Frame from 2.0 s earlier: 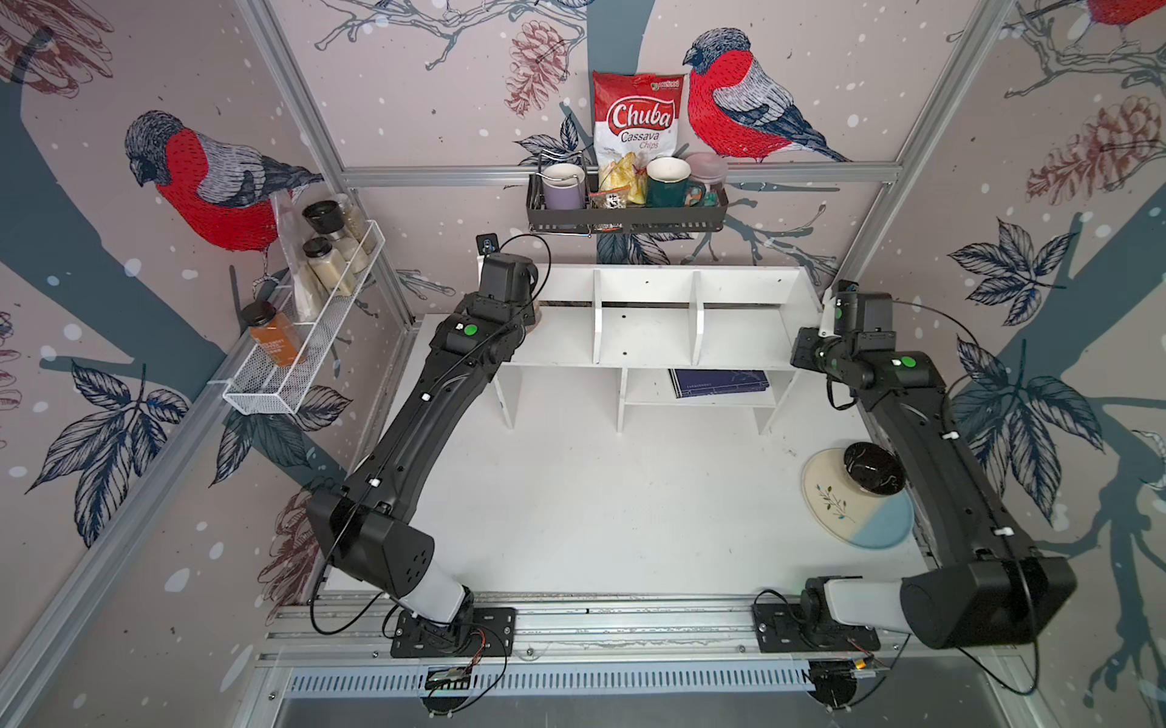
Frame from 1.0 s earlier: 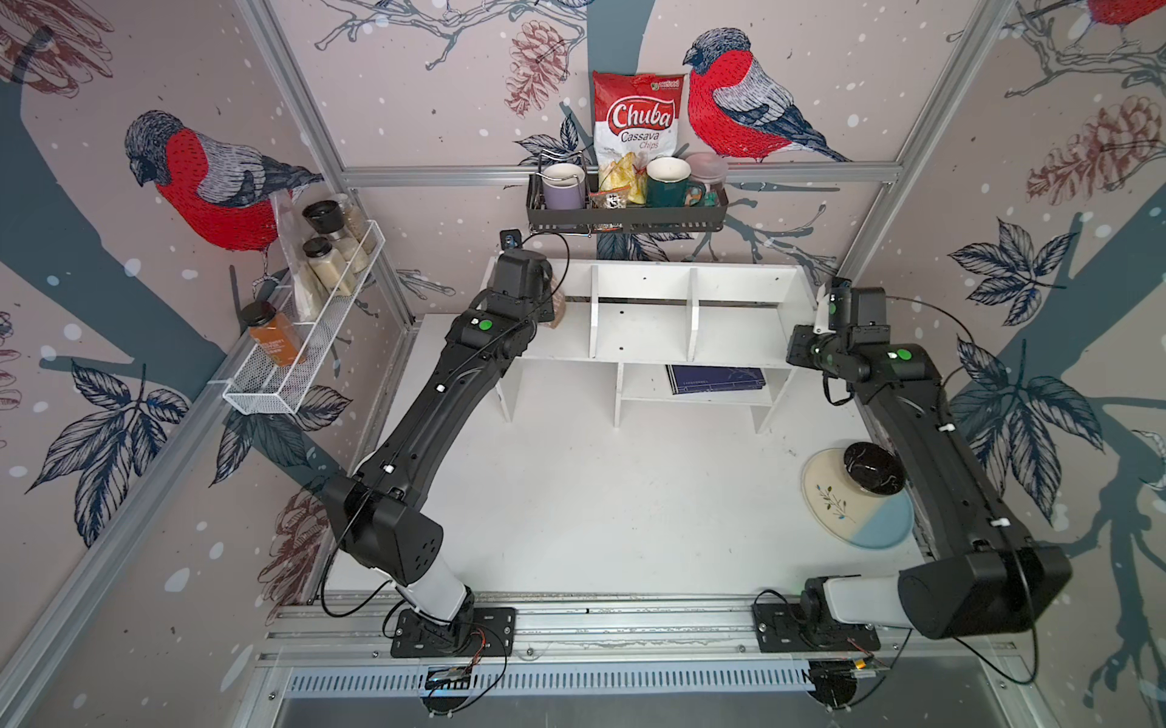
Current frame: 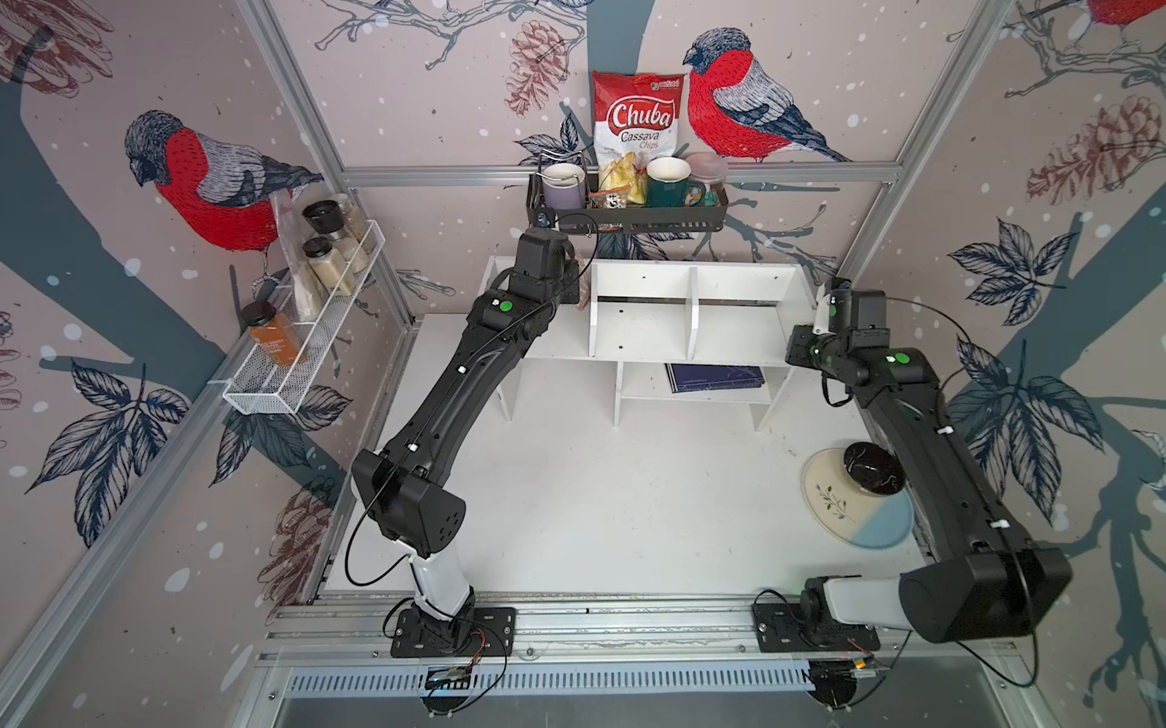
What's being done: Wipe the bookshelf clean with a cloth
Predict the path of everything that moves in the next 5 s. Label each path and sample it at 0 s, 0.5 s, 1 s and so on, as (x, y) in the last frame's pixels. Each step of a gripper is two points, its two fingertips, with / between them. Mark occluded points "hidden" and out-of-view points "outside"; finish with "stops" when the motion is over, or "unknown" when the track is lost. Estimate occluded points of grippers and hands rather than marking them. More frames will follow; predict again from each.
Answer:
pink striped cloth: (567, 289) (521, 304) (559, 304) (516, 282) (533, 313) (536, 279) (541, 317) (533, 315) (543, 309) (530, 327) (575, 331)
robot's left gripper: (553, 267)/(555, 267) (513, 301)/(515, 301) (545, 290)/(547, 290) (514, 288)/(516, 288) (534, 325)/(535, 325) (532, 265)/(533, 265) (527, 316)/(529, 316) (508, 315)/(510, 315) (545, 293)/(546, 293) (507, 326)/(509, 326) (570, 327)/(571, 328)
robot's right gripper: (794, 341)/(800, 342) (794, 341)/(800, 342) (795, 341)/(801, 342) (793, 341)/(800, 342) (793, 339)/(800, 340) (794, 340)/(800, 341) (794, 341)/(801, 342) (794, 339)/(800, 340) (793, 337)/(800, 338) (778, 320)/(813, 327) (656, 336)/(699, 318)

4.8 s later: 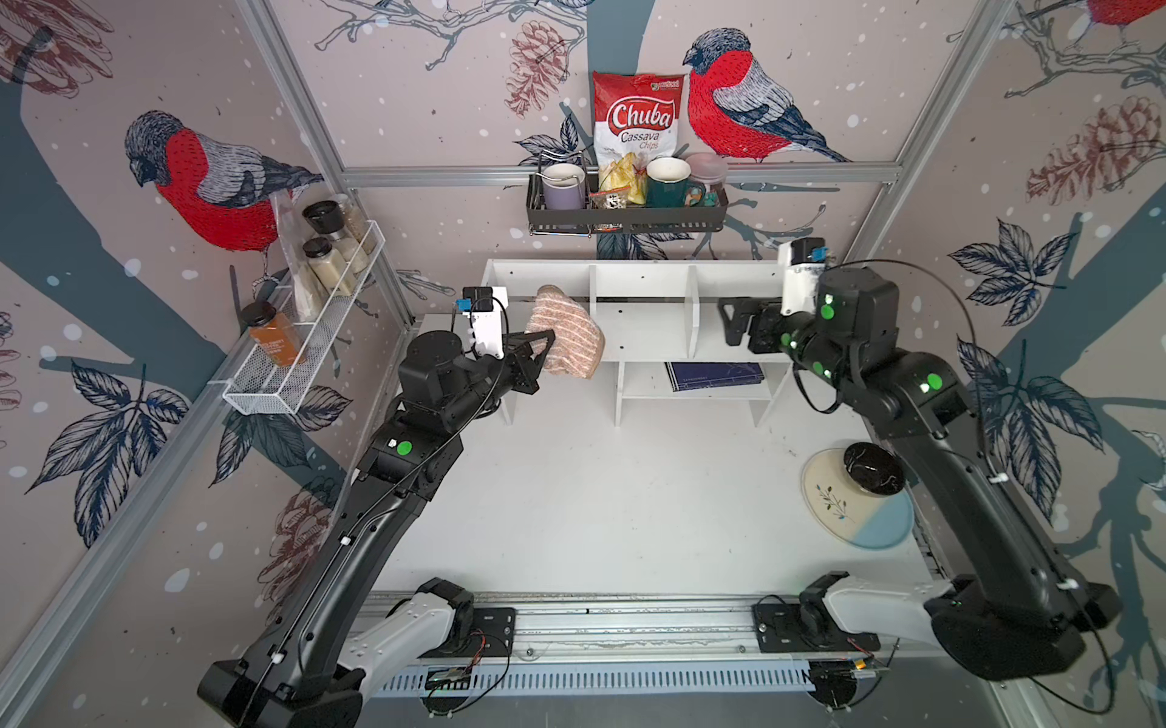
pink striped cloth: (565, 333) (596, 326) (601, 329) (647, 314) (646, 326) (644, 327) (650, 319) (650, 319) (644, 314) stops
robot's left gripper: (550, 331)/(551, 332) (585, 323)/(585, 324) (591, 330)/(591, 331) (476, 306)/(509, 298) (462, 342)/(497, 331) (484, 320)/(488, 319) (486, 321)/(492, 321) stops
robot's right gripper: (720, 304)/(774, 301) (607, 350)/(632, 329) (613, 327)/(614, 325) (660, 304)/(661, 304) (635, 304)/(637, 304) (652, 320)/(654, 320) (634, 323)/(636, 323) (652, 304)/(653, 304) (646, 332)/(647, 333) (624, 304)/(641, 304) (625, 316)/(661, 317)

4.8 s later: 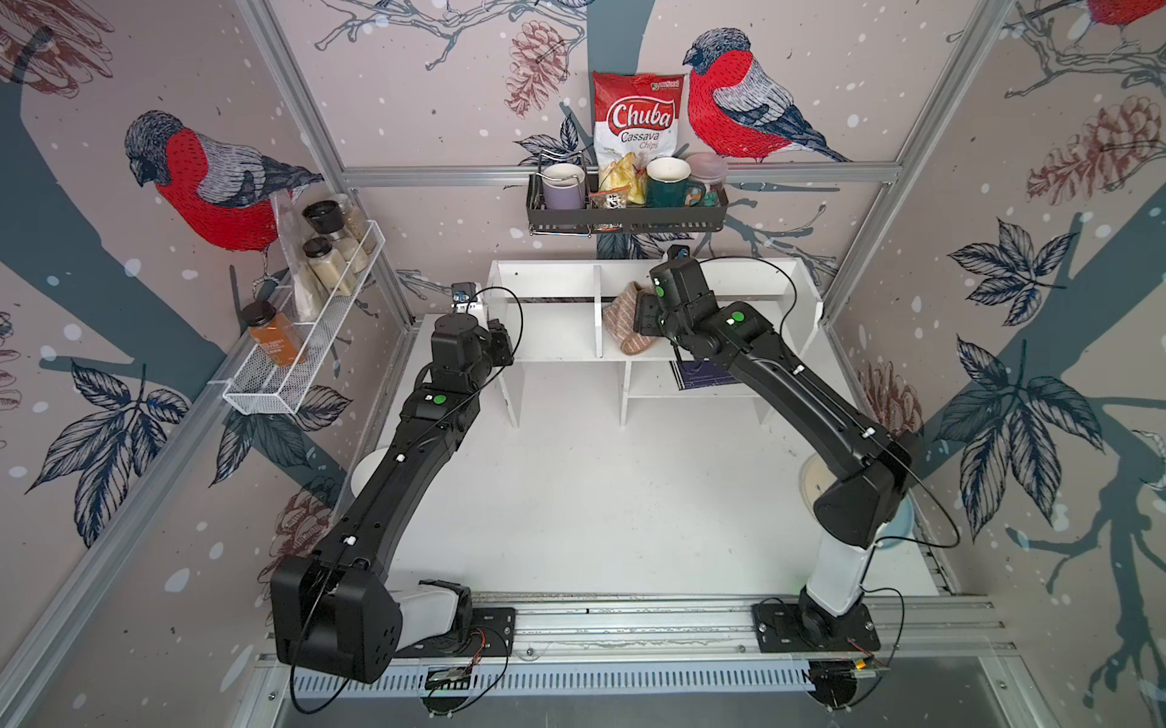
pink striped cloth: (634, 318) (647, 312) (658, 307) (640, 324) (679, 308) (743, 321) (767, 328) (732, 302) (763, 324) (764, 293) (759, 291)
robot's right gripper: (637, 307)/(671, 309) (616, 327)/(643, 328) (651, 311)/(653, 311) (639, 339)/(641, 339) (692, 298)/(694, 298) (755, 323)/(757, 324) (764, 335)/(766, 335) (720, 304)/(722, 304) (757, 332)/(759, 332) (723, 287)/(725, 287) (764, 287)/(766, 287)

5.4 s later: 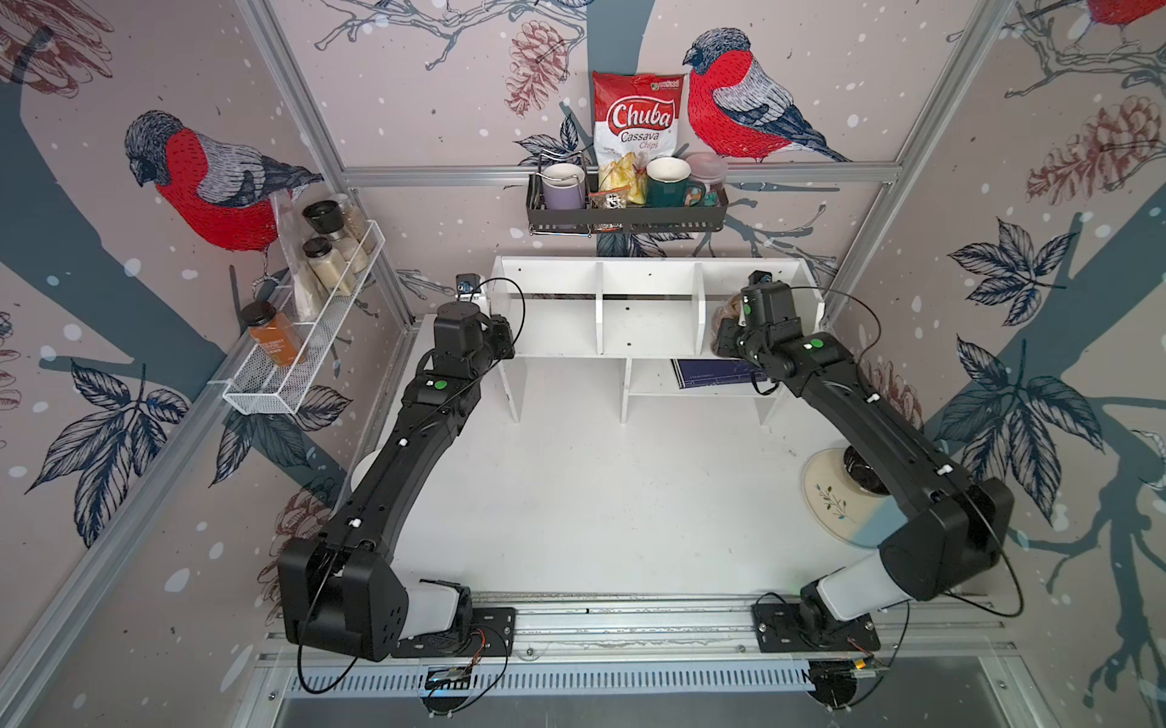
pink striped cloth: (736, 326) (740, 288) (741, 323) (760, 298) (743, 334) (678, 414) (653, 458) stops
robot's left gripper: (494, 318)/(500, 318) (495, 318)/(501, 318) (495, 318)/(501, 318) (496, 317)/(502, 317) (496, 318)/(501, 318) (470, 331)/(507, 324) (432, 378)/(482, 361) (411, 416)/(461, 396) (413, 436)/(456, 419) (431, 423)/(474, 412) (433, 420)/(477, 410)
robot's right gripper: (730, 331)/(732, 331) (730, 274)/(732, 275) (741, 332)/(743, 332) (739, 287)/(741, 288) (764, 328)/(766, 328) (665, 429)/(667, 428) (631, 457)/(673, 456) (778, 399)/(825, 426) (825, 442)/(871, 473) (784, 400)/(828, 417) (778, 403)/(823, 418)

